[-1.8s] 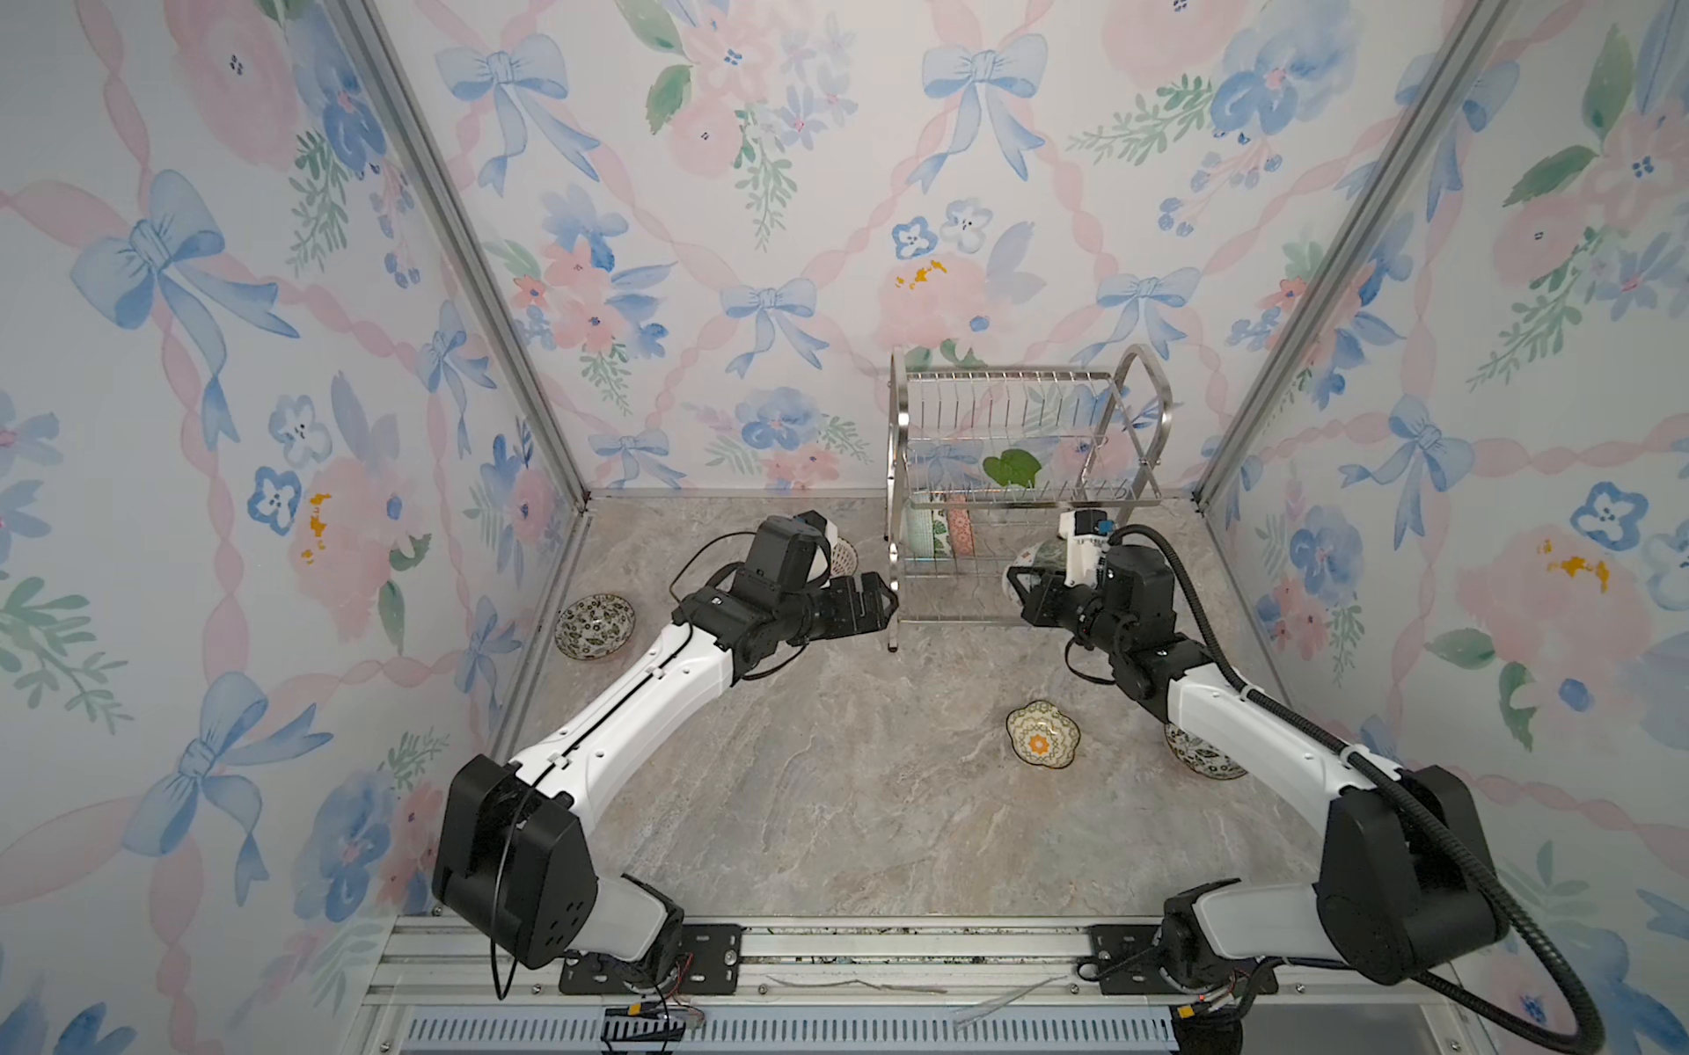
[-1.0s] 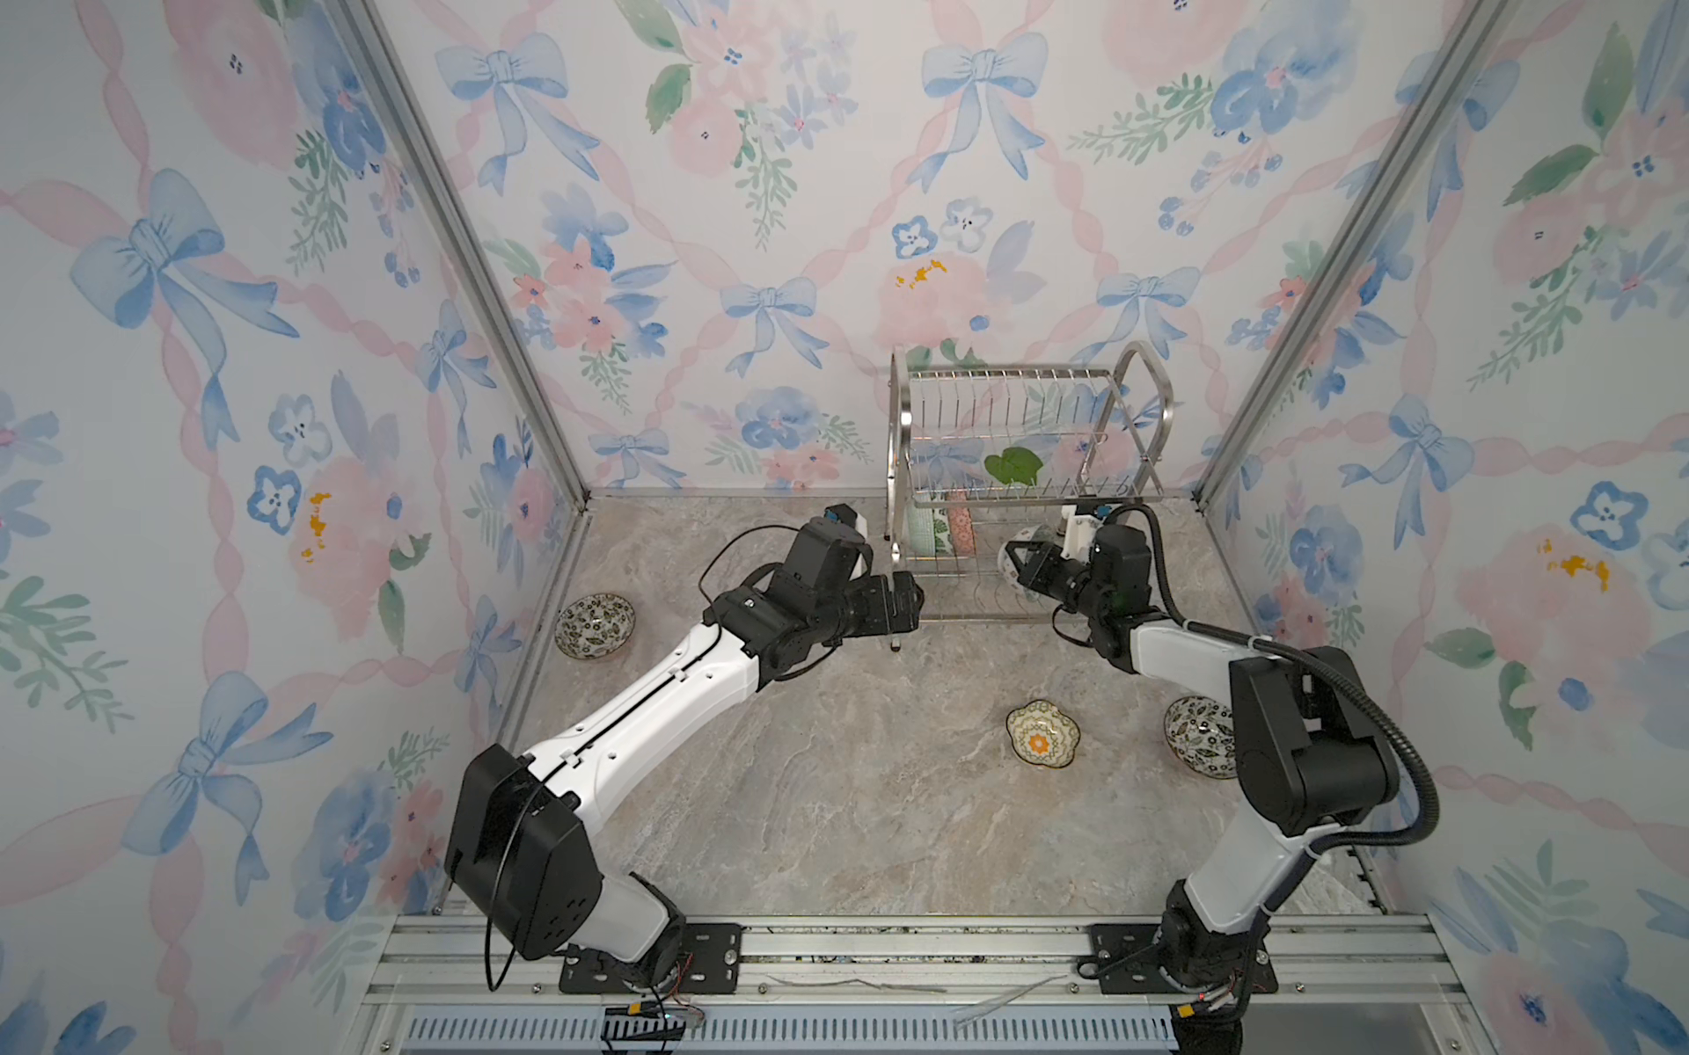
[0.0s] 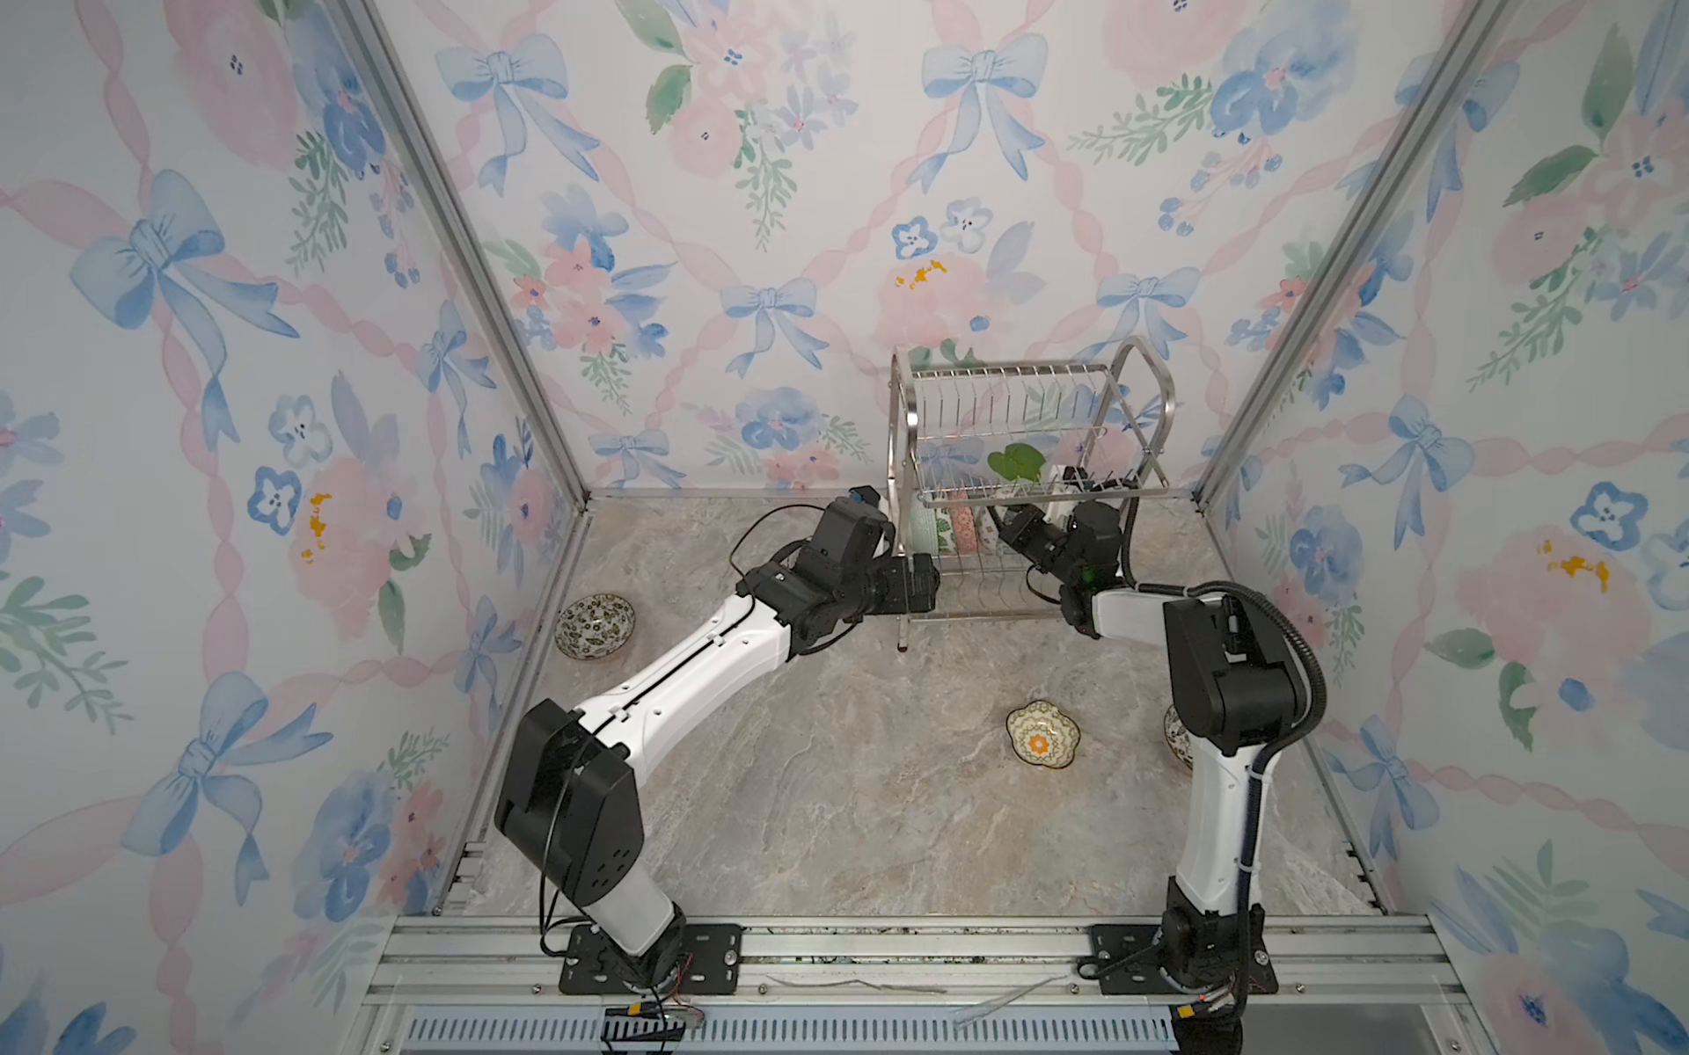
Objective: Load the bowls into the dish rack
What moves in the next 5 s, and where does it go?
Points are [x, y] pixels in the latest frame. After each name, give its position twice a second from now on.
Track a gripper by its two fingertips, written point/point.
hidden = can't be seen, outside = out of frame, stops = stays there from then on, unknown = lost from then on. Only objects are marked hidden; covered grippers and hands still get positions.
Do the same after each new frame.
robot's left gripper: [875, 583]/[939, 579] [872, 583]/[936, 578] [863, 581]/[927, 575] [861, 580]/[925, 573] [858, 579]/[922, 572] [858, 583]/[922, 576] [850, 589]/[913, 582] [802, 594]/[865, 579] [768, 602]/[829, 581] [740, 601]/[799, 575] [696, 603]/[752, 568]
robot's right gripper: [990, 501]/[992, 503] [986, 493]/[987, 494] [982, 496]/[983, 497] [983, 495]/[984, 496] [976, 497]/[977, 498] [975, 503]/[981, 508] [987, 510]/[999, 519] [997, 523]/[1015, 534] [996, 539]/[1020, 549] [982, 546]/[1022, 550] [951, 587]/[997, 583]

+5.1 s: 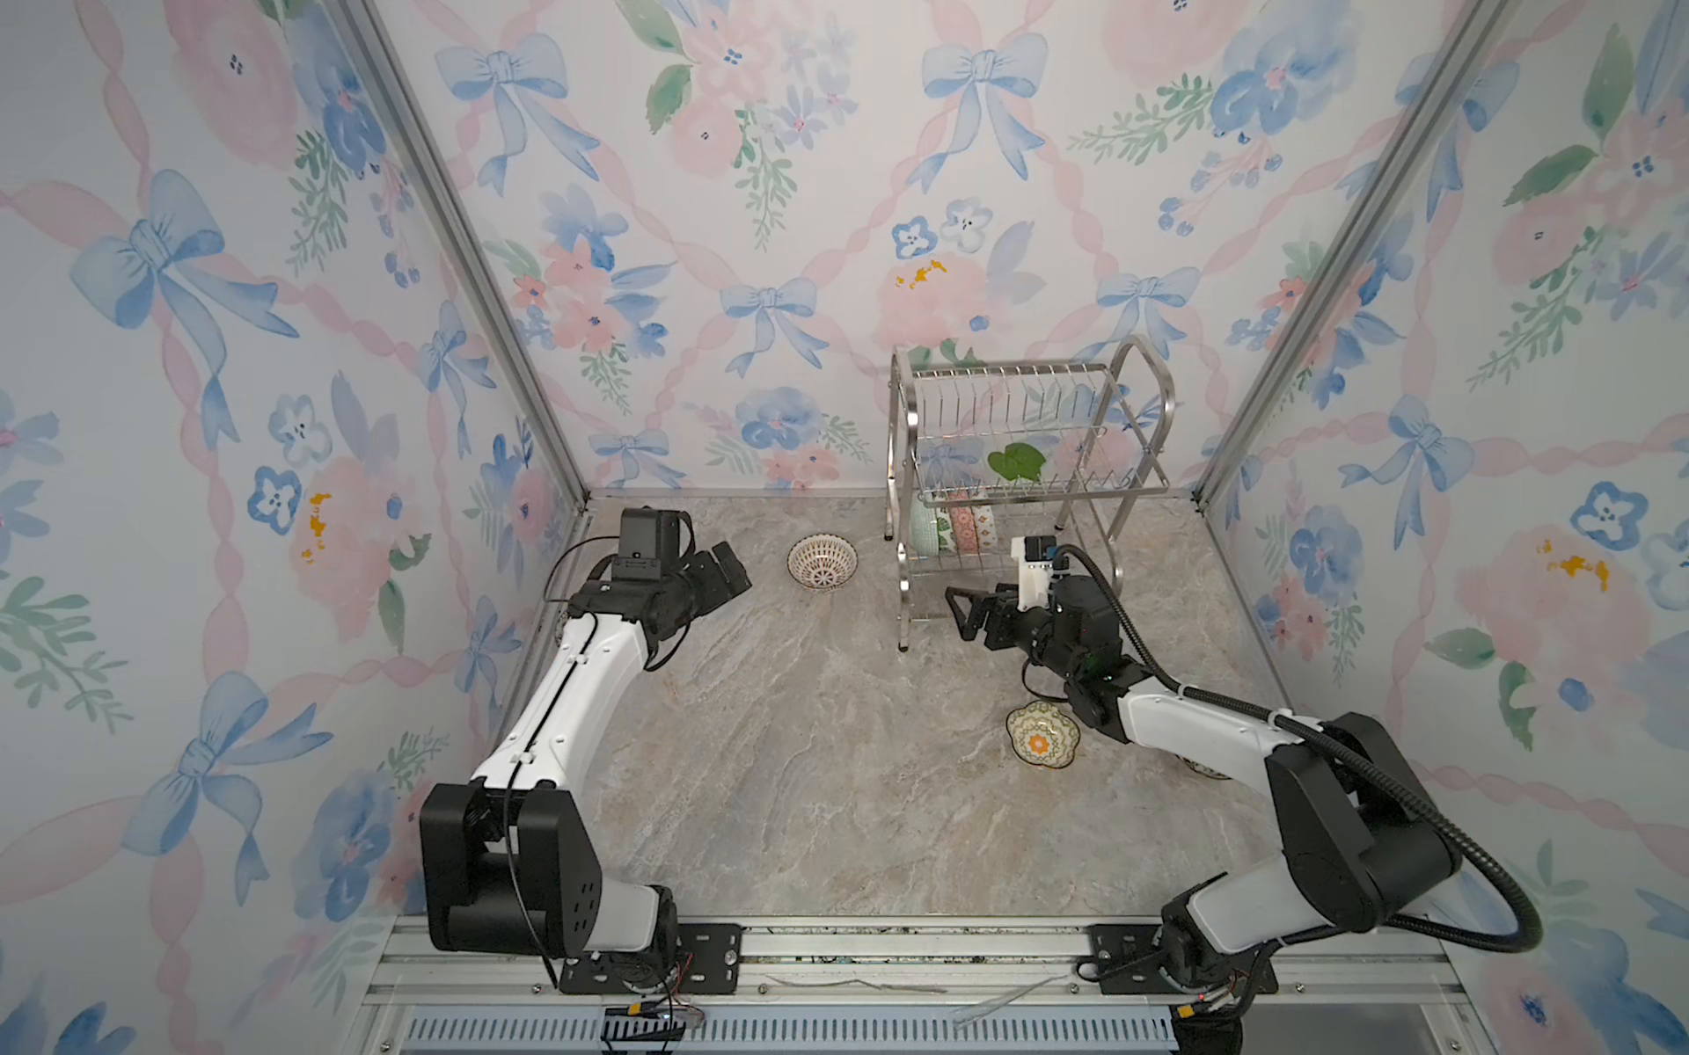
pink bowl with dark floral interior: [594, 625] [594, 625] [596, 625] [596, 625] [596, 625] [623, 628] [673, 634] [720, 640] [764, 650] [832, 669] [872, 676]
robot's left gripper: [688, 605]/[743, 570] [595, 636]/[646, 590] [545, 685]/[598, 636] [547, 701]/[594, 655] [559, 689]/[597, 650] [581, 657]/[583, 655] [628, 665]/[630, 663] [690, 657]/[693, 656] [722, 661]/[725, 660] [801, 677]/[804, 676] [843, 684]/[846, 684]
robot's right gripper: [946, 593]/[994, 588] [907, 631]/[958, 609] [893, 637]/[944, 610] [896, 641]/[948, 614] [901, 635]/[953, 609] [905, 632]/[957, 607] [917, 626]/[970, 605] [921, 624]/[974, 605] stops

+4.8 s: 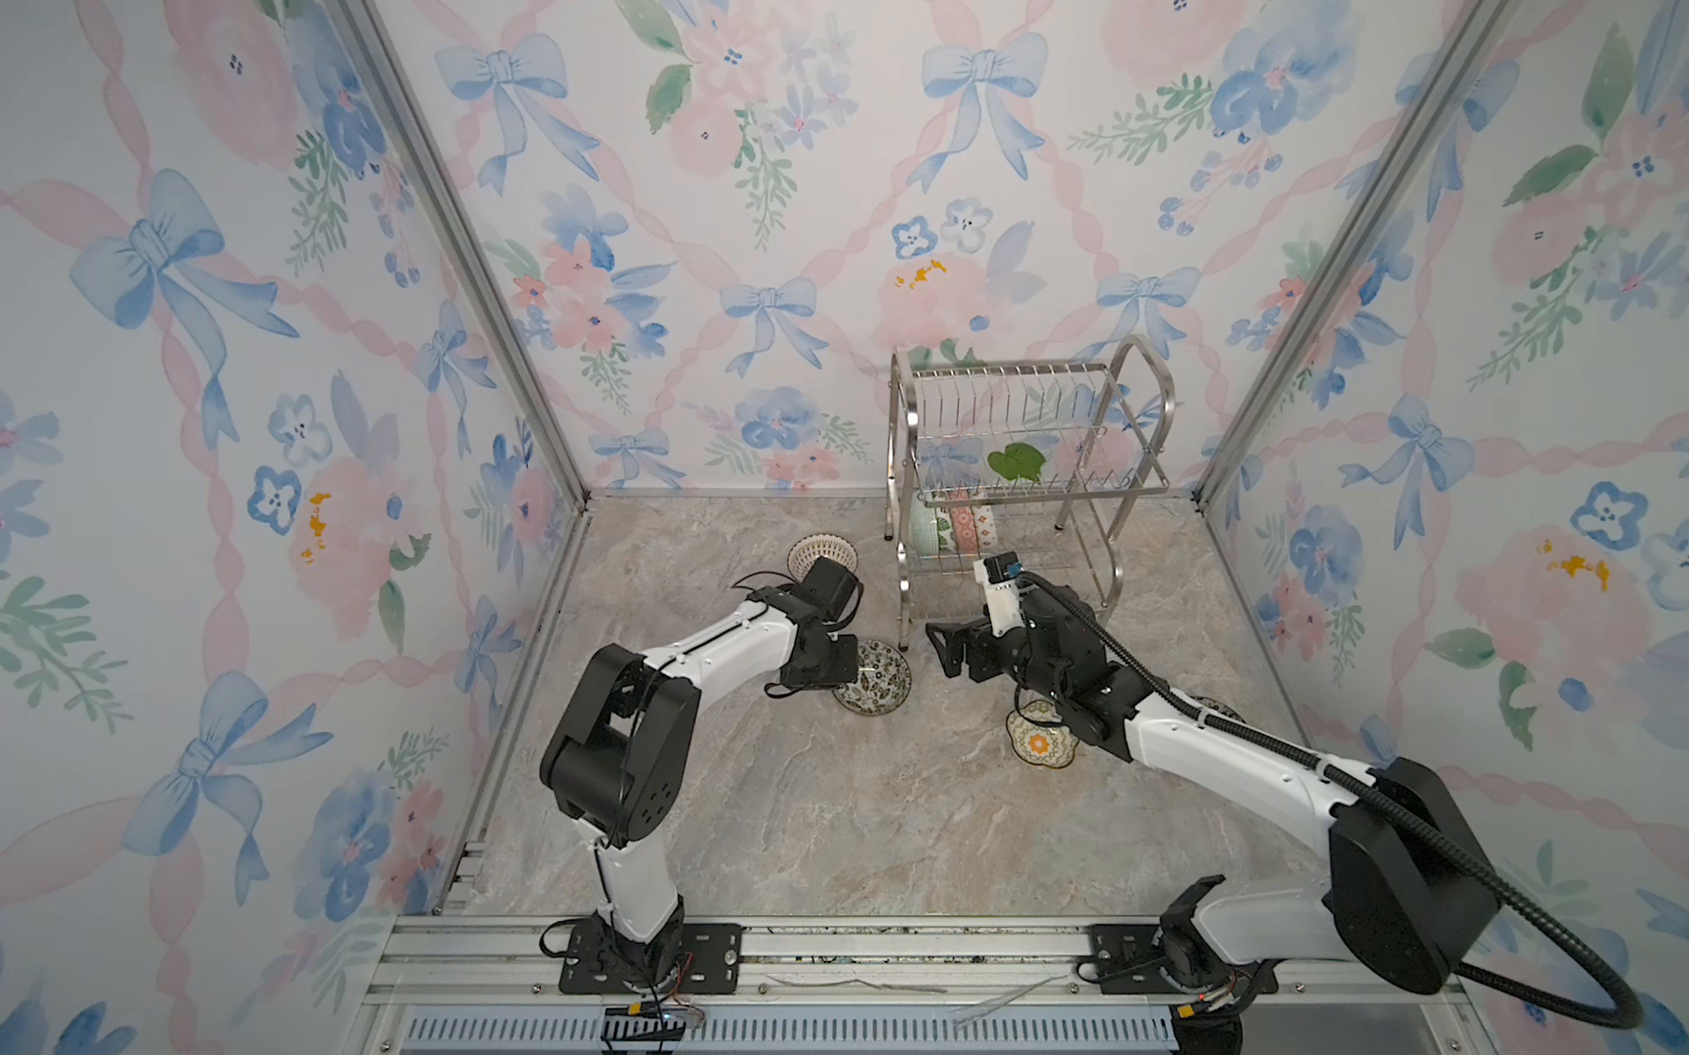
pink bowl with dark floral interior: [871, 675] [874, 678] [876, 680] [876, 680] hidden hidden hidden hidden [1042, 572] [1039, 563] [1030, 546]
robot's left gripper: [836, 681]/[839, 680] [839, 683]/[852, 682] [817, 665]/[866, 662] [750, 638]/[806, 619] [715, 680]/[769, 648] [720, 681]/[769, 646] [720, 677]/[769, 641] [750, 654]/[804, 627] [808, 625]/[869, 613] [862, 612]/[923, 606] [873, 598]/[932, 590]
robot's right gripper: [929, 627]/[983, 610] [926, 634]/[981, 615] [925, 641]/[981, 618] [860, 673]/[913, 637] [823, 724]/[867, 685] [828, 714]/[848, 694] [831, 693]/[835, 690] [864, 688]/[868, 684] [983, 589]/[986, 589] [1020, 557]/[1023, 559] [1012, 522]/[1015, 524]

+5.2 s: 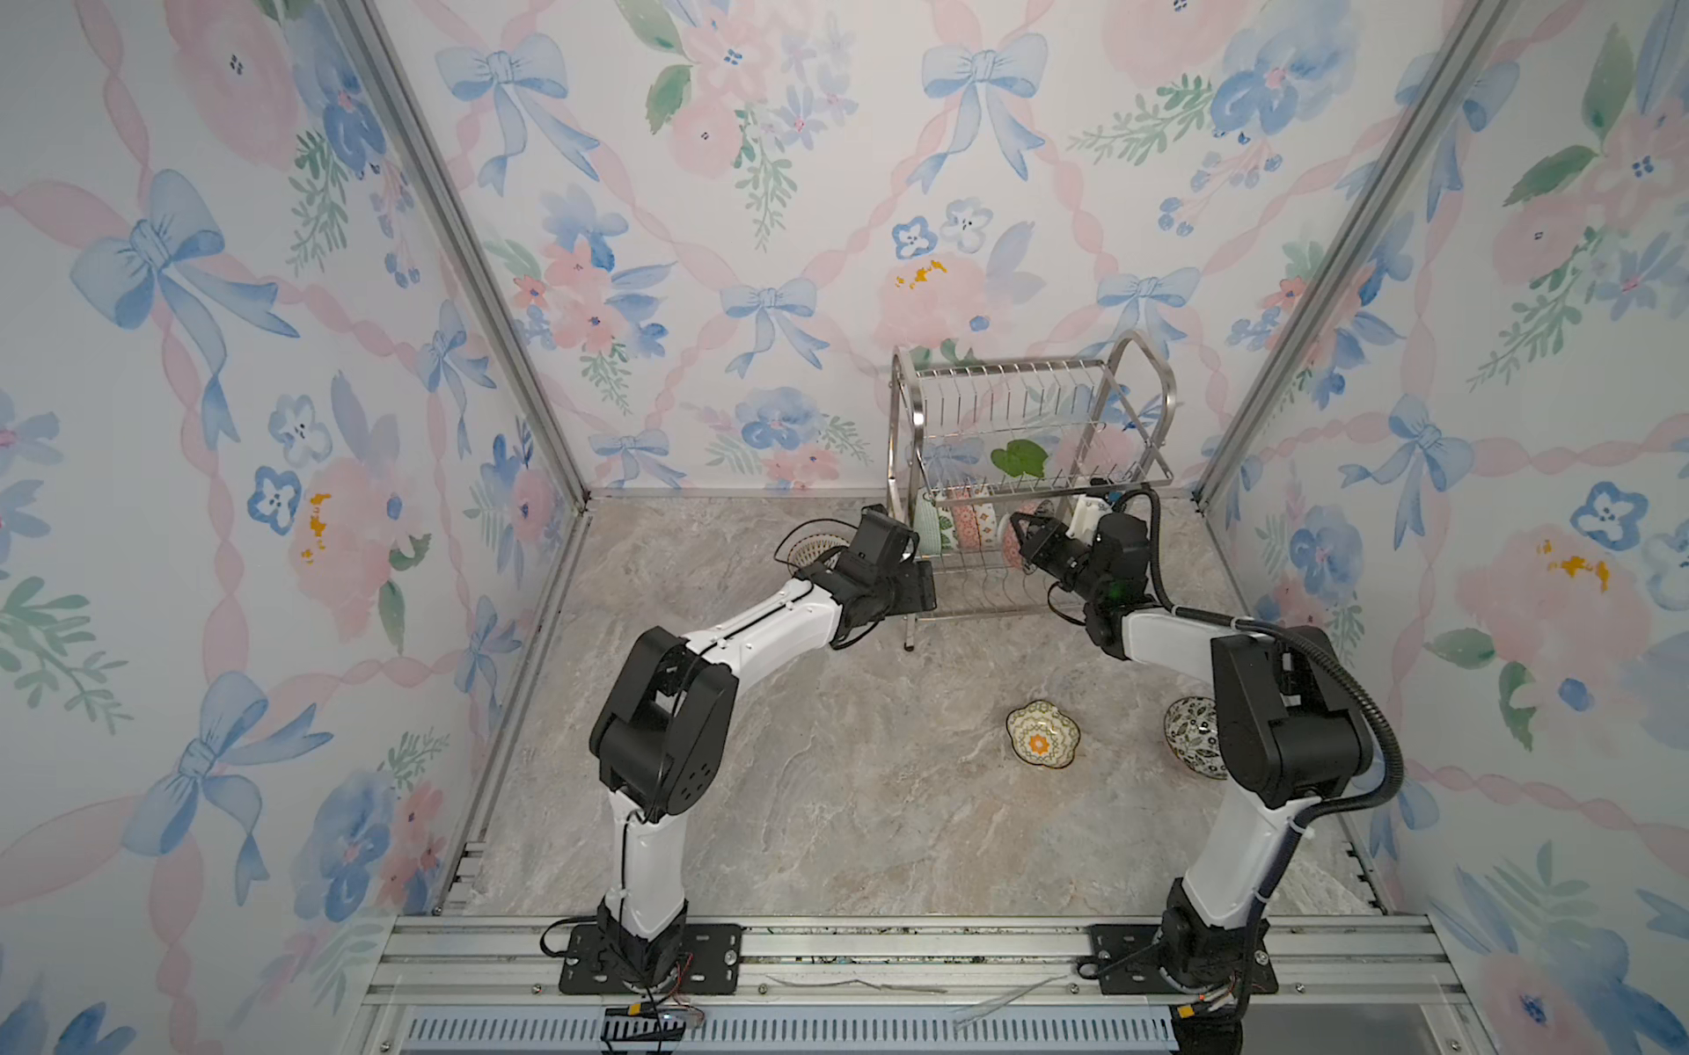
pink bowl with dark floral interior: [1027, 541] [1021, 546] [1016, 552] [979, 563] [936, 574] [912, 579] [904, 578] [898, 576] stops
metal dish rack: [1032, 485] [1019, 491] [1005, 496] stops
robot's left gripper: [882, 592]/[934, 586] [900, 592]/[920, 590] [871, 592]/[885, 591] [865, 593]/[878, 593] [866, 594]/[877, 594] [866, 593]/[876, 593] [857, 581]/[881, 579] [837, 584]/[868, 579] [810, 590]/[859, 581] [800, 589]/[861, 577] [795, 590]/[856, 577]
robot's right gripper: [1015, 515]/[1017, 517] [1025, 525]/[1027, 526] [1014, 528]/[1016, 529] [974, 542]/[976, 544] [923, 559]/[925, 560] [900, 561]/[902, 562] stops

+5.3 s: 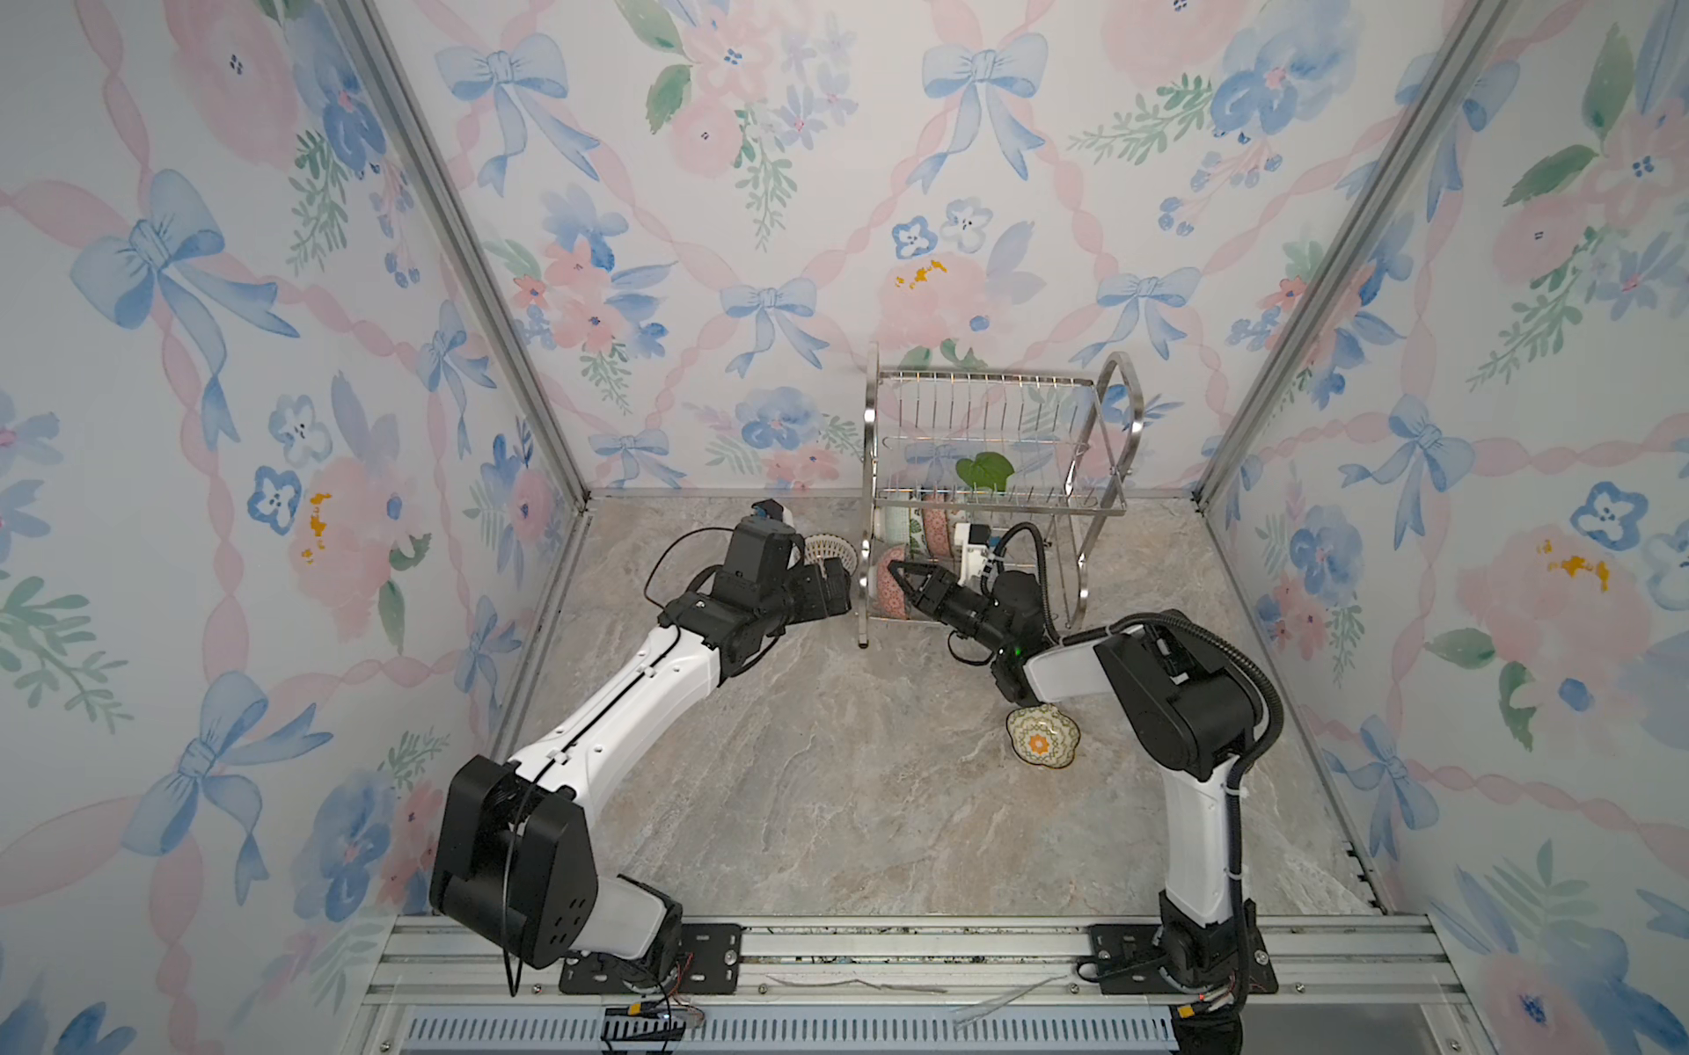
white lattice-patterned bowl: [823, 559] [823, 559] [823, 559] [823, 559] [823, 559] [822, 557] [822, 568] [838, 630] [873, 689] [908, 706] [908, 705]
robot's left gripper: [786, 591]/[848, 578] [753, 605]/[816, 589] [729, 614]/[787, 591] [761, 586]/[806, 564] [769, 576]/[803, 560] [782, 568]/[800, 560] [790, 566]/[793, 565] [772, 635]/[775, 635] [839, 688]/[843, 688] [876, 703]/[883, 704] [845, 669]/[905, 677]
robot's right gripper: [891, 564]/[897, 568] [899, 563]/[910, 568] [905, 580]/[933, 582] [902, 591]/[945, 578] [893, 620]/[938, 599] [899, 611]/[945, 590] [898, 617]/[945, 597] [901, 637]/[950, 618] [927, 651]/[982, 630] [951, 669]/[1009, 649] [940, 688]/[999, 665]

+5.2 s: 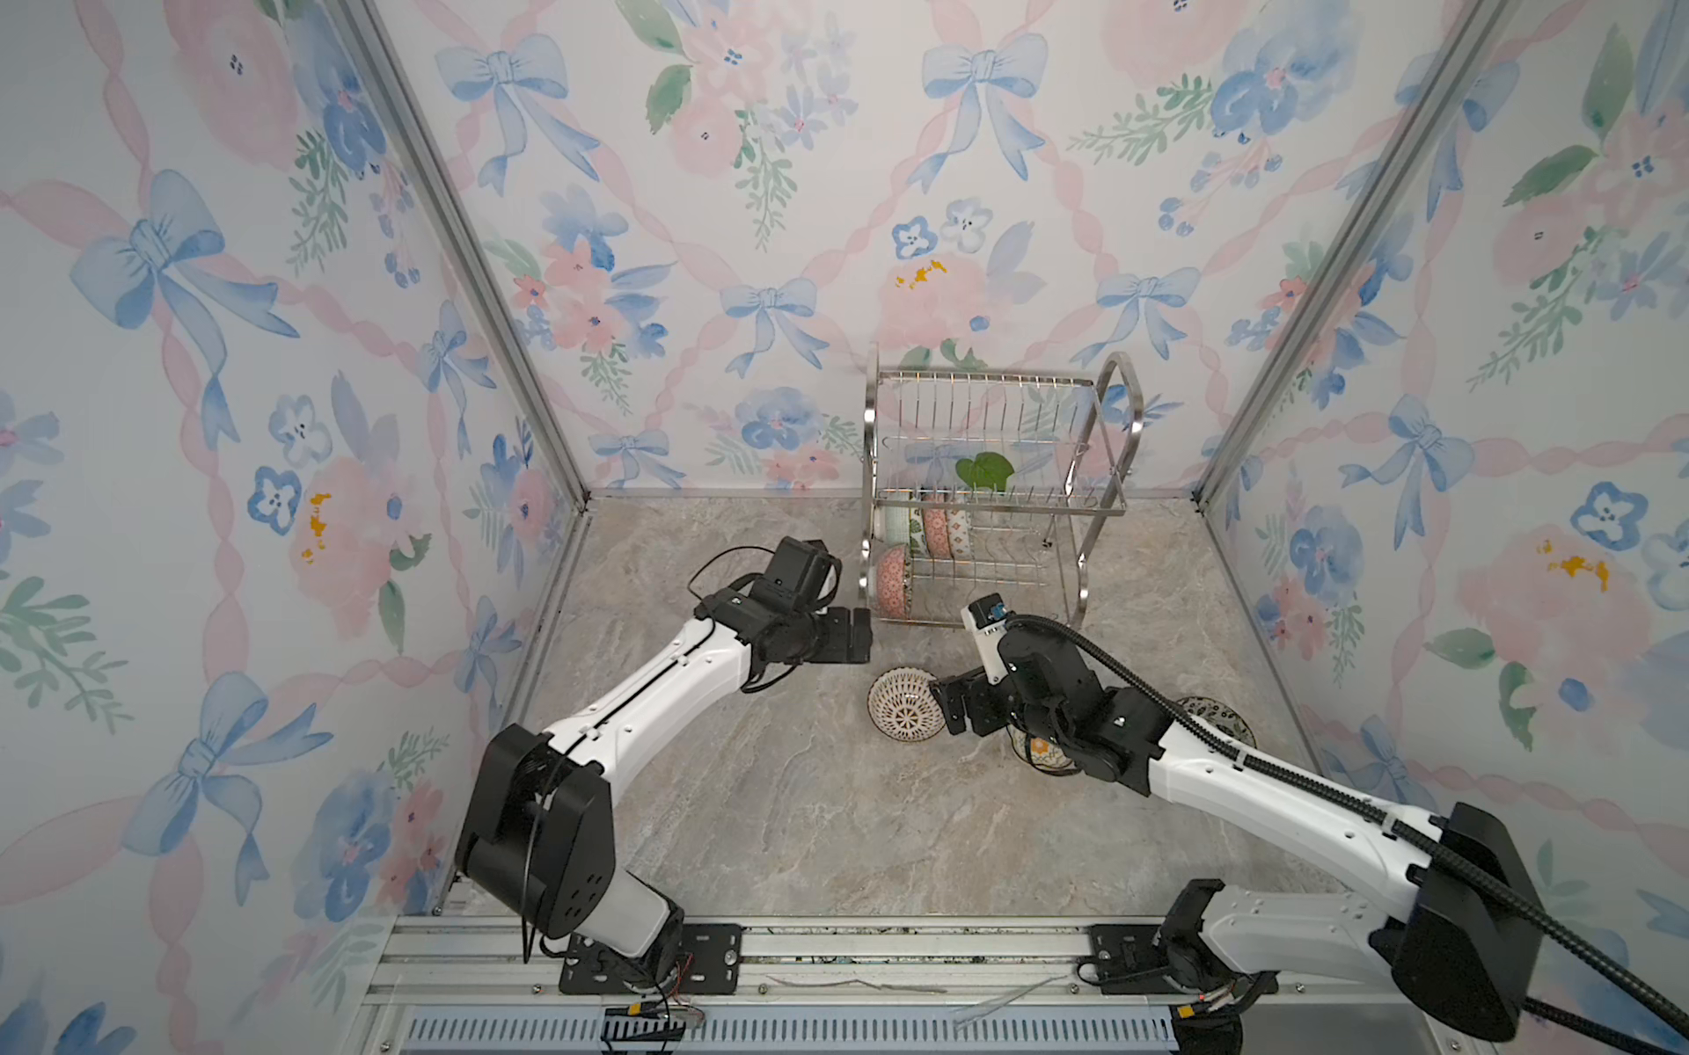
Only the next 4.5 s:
white lattice-patterned bowl: [908, 704] hidden hidden hidden hidden [966, 596] [949, 584] [931, 575] stops
robot's left gripper: [808, 642]/[872, 641] [762, 679]/[814, 656] [756, 678]/[800, 651] [759, 682]/[802, 654] [795, 659]/[842, 638] [832, 637]/[882, 619] [844, 627]/[894, 610] stops
robot's right gripper: [930, 687]/[989, 662] [854, 717]/[906, 682] [856, 735]/[885, 713] [870, 726]/[874, 723] [902, 677]/[906, 675] [954, 594]/[958, 595] [939, 574]/[941, 575] [924, 556]/[926, 557] stops

